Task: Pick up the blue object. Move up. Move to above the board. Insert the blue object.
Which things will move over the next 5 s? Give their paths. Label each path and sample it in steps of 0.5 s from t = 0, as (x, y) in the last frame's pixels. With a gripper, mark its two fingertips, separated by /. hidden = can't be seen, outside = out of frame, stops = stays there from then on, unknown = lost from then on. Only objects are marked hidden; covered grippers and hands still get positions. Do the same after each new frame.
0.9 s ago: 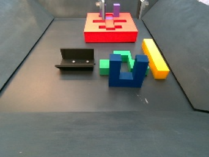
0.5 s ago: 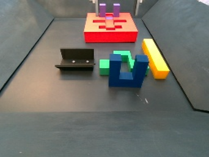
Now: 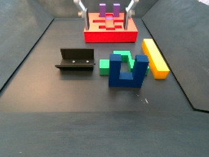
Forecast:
blue U-shaped block: (128, 71) (128, 71) (128, 71) (128, 71) (128, 71) (124, 70) (123, 69) (121, 67) (121, 58) (127, 18) (129, 2)
gripper: (88, 27)/(123, 27) (91, 45)/(124, 45) (91, 52)/(123, 52) (93, 61)/(123, 61) (95, 68)/(123, 68) (104, 69)/(116, 69) (101, 68)/(114, 67) (100, 66)/(113, 66) (99, 57)/(112, 57) (99, 21)/(116, 21) outside

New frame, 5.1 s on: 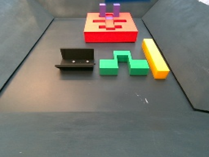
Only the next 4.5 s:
blue U-shaped block: (130, 0) hidden hidden hidden hidden (110, 4) (109, 9) (109, 14) (110, 16) (112, 18)
gripper: outside outside outside outside outside outside (95, 4)/(104, 5) (95, 11)/(104, 12) (97, 13)/(106, 13) (99, 15)/(107, 15)

